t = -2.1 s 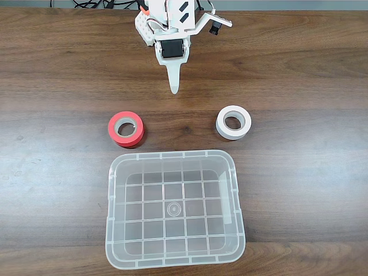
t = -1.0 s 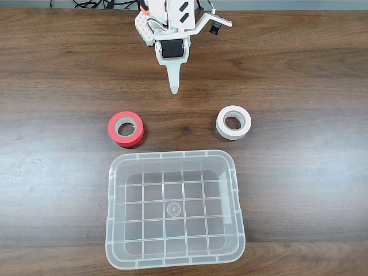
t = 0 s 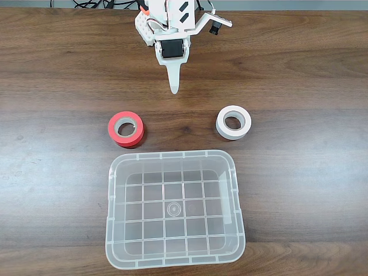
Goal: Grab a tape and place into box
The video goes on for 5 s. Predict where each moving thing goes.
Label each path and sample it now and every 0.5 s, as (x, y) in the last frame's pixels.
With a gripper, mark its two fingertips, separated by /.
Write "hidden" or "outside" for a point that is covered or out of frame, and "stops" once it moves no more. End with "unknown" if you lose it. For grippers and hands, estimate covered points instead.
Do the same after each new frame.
gripper: (174, 95)/(174, 95) (136, 92)/(136, 92) (122, 88)/(122, 88) (125, 79)/(125, 79) (119, 80)/(119, 80) (110, 100)/(110, 100) (120, 115)/(118, 121) (122, 113)/(119, 125) (121, 119)/(118, 131) (126, 106)/(124, 119) (127, 112)/(125, 124)

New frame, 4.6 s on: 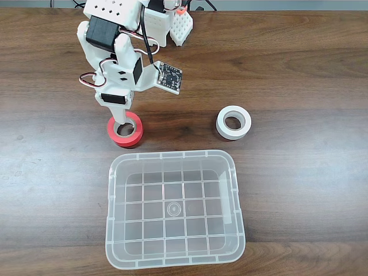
red tape roll: (125, 129) (126, 121) (128, 113) (142, 102) (164, 87) (167, 181) (171, 211) (167, 214) stops
gripper: (126, 106)/(123, 118) (127, 112)/(126, 121) (127, 108)/(127, 111) (140, 82)/(140, 86) (161, 81)/(161, 84) (164, 165)/(164, 168) (168, 195)/(169, 199) (168, 202)/(170, 210) (171, 189)/(173, 197) (177, 145)/(177, 146) (171, 58)/(171, 58)

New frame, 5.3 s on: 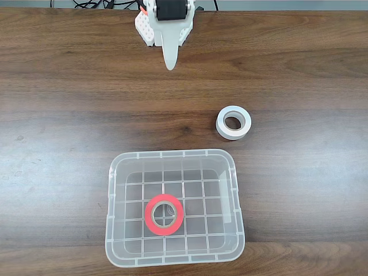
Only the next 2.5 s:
gripper: (170, 69)/(170, 69) (170, 99)/(170, 99) stops

